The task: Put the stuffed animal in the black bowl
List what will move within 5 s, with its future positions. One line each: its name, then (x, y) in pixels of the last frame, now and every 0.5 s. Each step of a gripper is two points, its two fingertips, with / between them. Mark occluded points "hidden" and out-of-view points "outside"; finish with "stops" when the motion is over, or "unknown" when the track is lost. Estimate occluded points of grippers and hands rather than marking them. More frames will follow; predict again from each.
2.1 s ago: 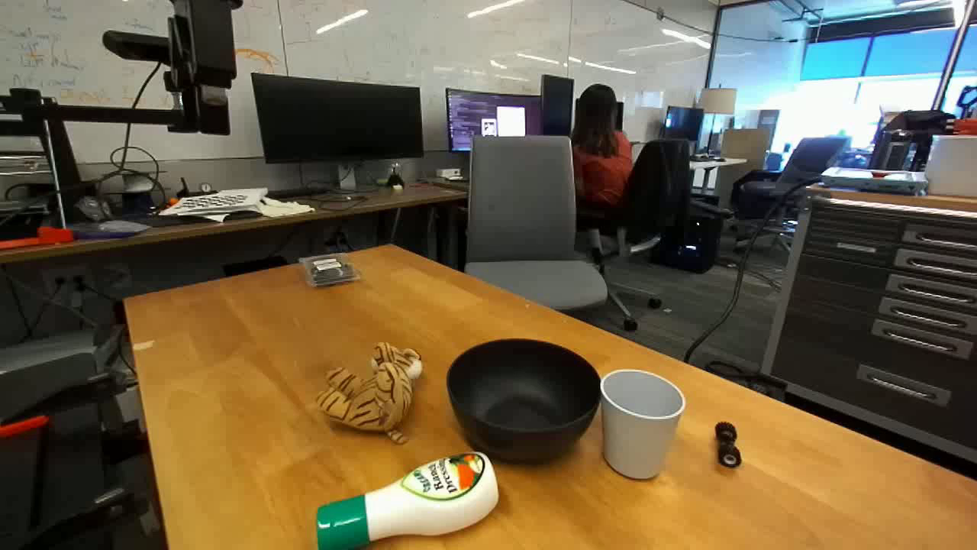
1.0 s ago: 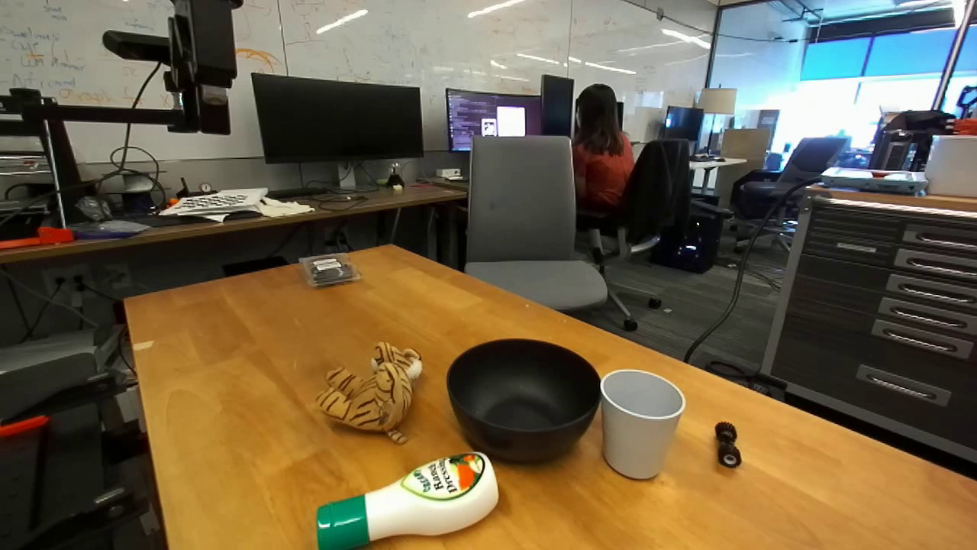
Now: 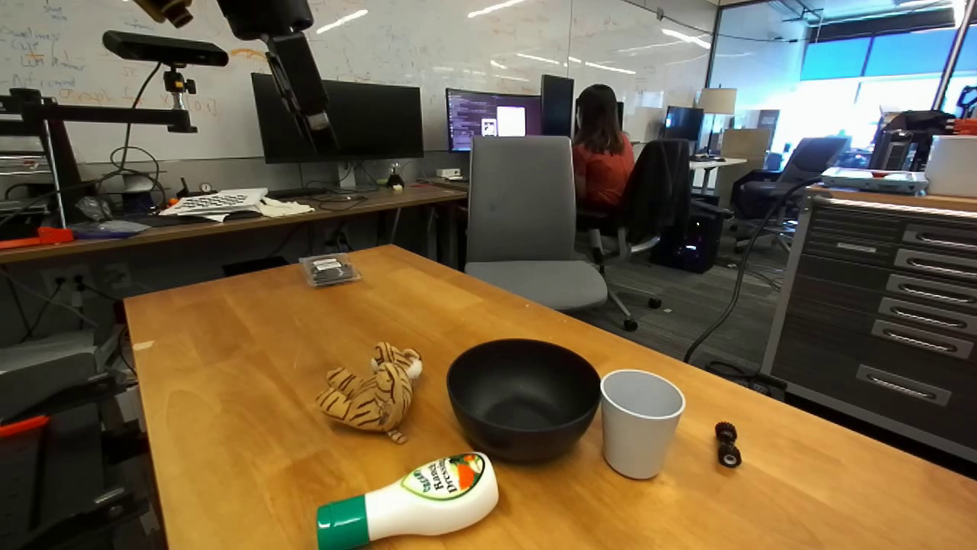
striped tiger plush toy: (372, 393) (372, 393) (372, 393) (372, 393) (372, 393) (372, 393) (373, 394) (375, 396) (376, 397) (378, 373) (379, 268)
gripper: (330, 152)/(317, 146) (355, 200)/(349, 190) (382, 234)/(374, 222) (399, 277)/(390, 261) (399, 310)/(392, 292) (393, 334)/(388, 315) (394, 358)/(389, 338) (397, 371)/(393, 356) (399, 365)/(398, 364) (403, 344)/(403, 343) (387, 229)/(386, 229)

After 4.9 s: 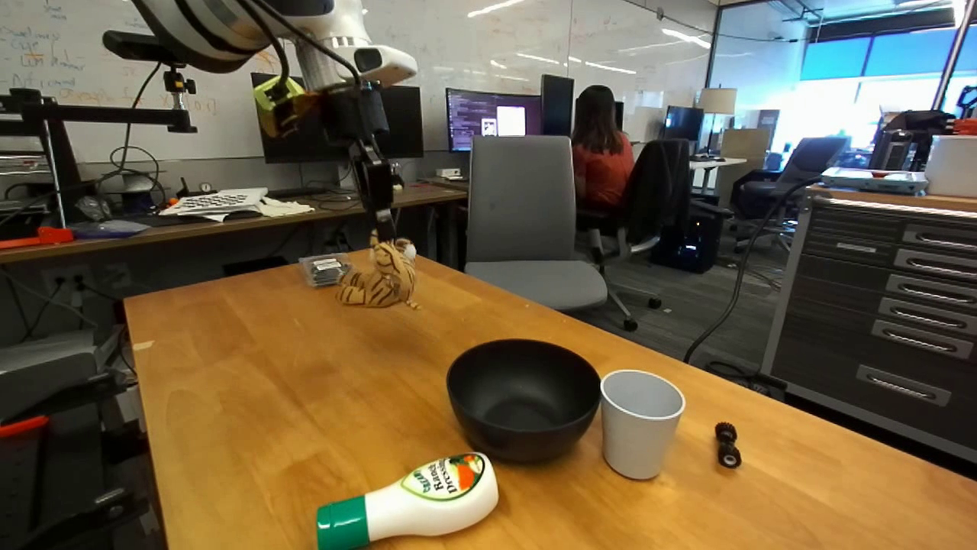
striped tiger plush toy: (380, 277) (376, 211) (394, 149) (432, 108) (460, 113) (488, 119) (503, 114) (501, 120) (511, 160) (525, 229) (535, 279)
gripper: (390, 240)/(389, 240) (381, 172)/(380, 172) (392, 109)/(391, 109) (437, 49)/(437, 50) (473, 26)/(473, 27) (500, 64)/(501, 65) (501, 52)/(502, 52) (498, 60)/(499, 60) (515, 107)/(515, 107) (536, 184)/(536, 184) (546, 235)/(546, 234)

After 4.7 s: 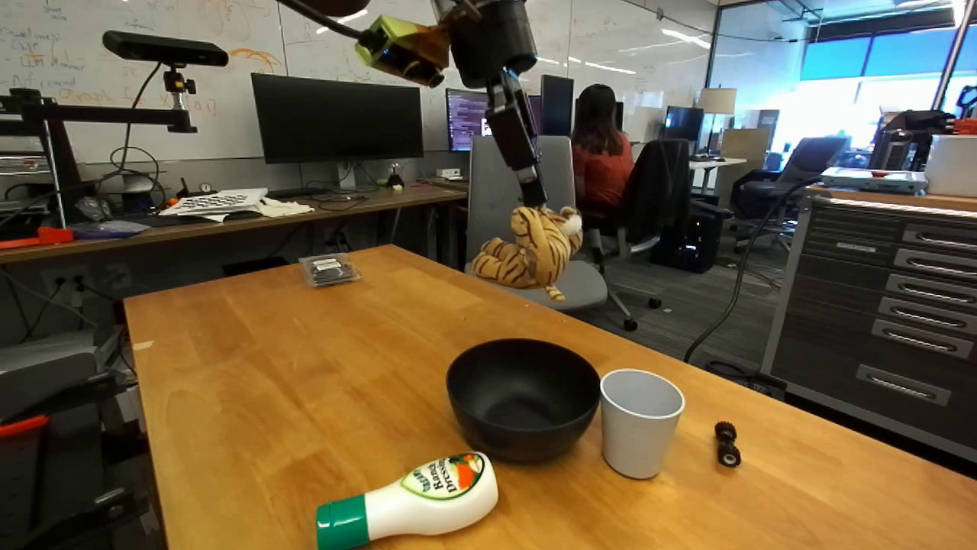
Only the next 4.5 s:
striped tiger plush toy: (530, 252) (538, 292) (537, 313) (535, 332) (533, 351) (530, 357) (526, 378) (524, 396) stops
gripper: (539, 205)/(540, 204) (549, 247)/(549, 247) (550, 278)/(550, 277) (547, 300)/(548, 300) (546, 305)/(546, 304) (544, 310)/(544, 309) (543, 326)/(544, 325) (545, 324)/(549, 318) (547, 290)/(551, 285) (536, 222)/(527, 223)

